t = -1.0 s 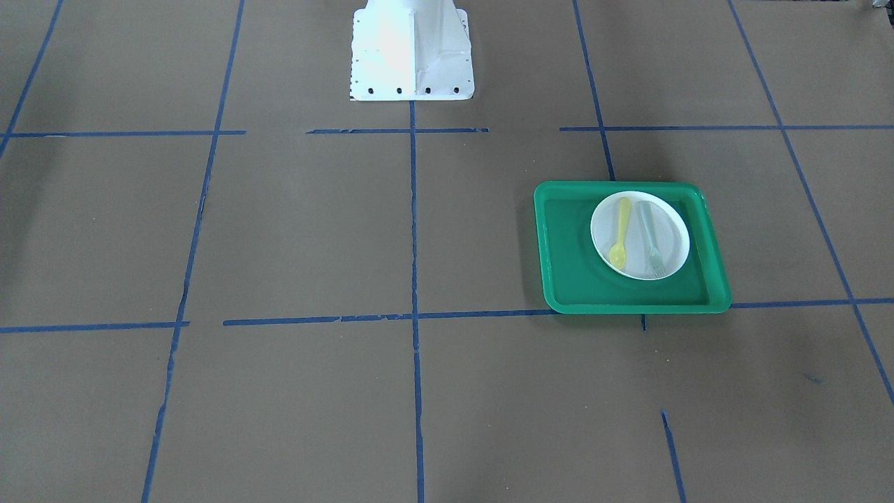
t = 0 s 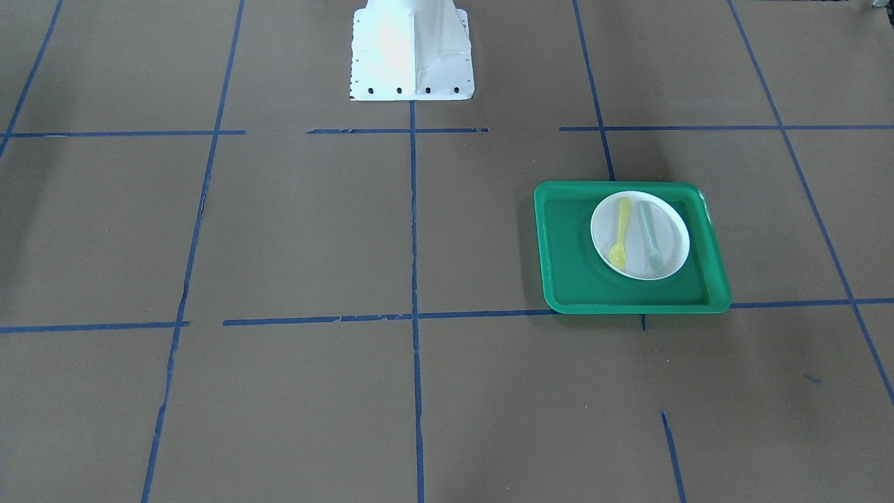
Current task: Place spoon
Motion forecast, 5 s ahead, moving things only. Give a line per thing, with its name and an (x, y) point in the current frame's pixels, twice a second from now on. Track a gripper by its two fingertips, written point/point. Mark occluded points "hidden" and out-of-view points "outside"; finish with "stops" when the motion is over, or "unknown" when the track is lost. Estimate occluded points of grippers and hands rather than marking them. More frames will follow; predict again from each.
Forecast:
yellow plastic spoon: (620, 235) (620, 235) (620, 235) (620, 235) (620, 235) (620, 235) (620, 235) (620, 235) (618, 234) (613, 230) (597, 232)
robot's left gripper: outside outside/(892, 208) (819, 230)/(768, 219) (702, 243)/(655, 231) (662, 240)/(620, 228) (645, 242)/(606, 230) (642, 245)/(606, 234) (634, 243)/(606, 234) (621, 239)/(613, 236) (614, 232)/(606, 230) (580, 234)/(572, 234)

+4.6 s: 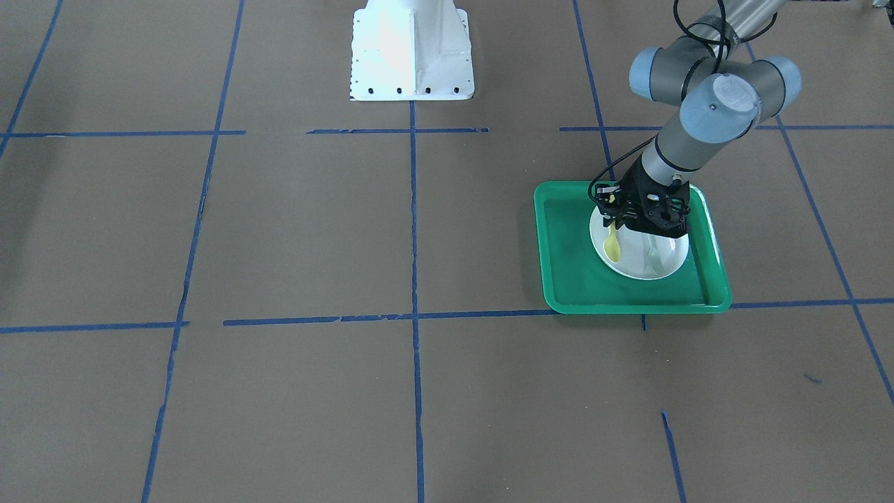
yellow plastic spoon: (612, 229) (595, 232) (579, 235) (568, 238) stops
robot's left gripper: (612, 231)/(603, 229) (576, 235)/(568, 235) (567, 238)/(560, 239) (573, 240)/(559, 241) (633, 253)/(586, 255) (803, 251)/(746, 249) outside outside outside outside outside

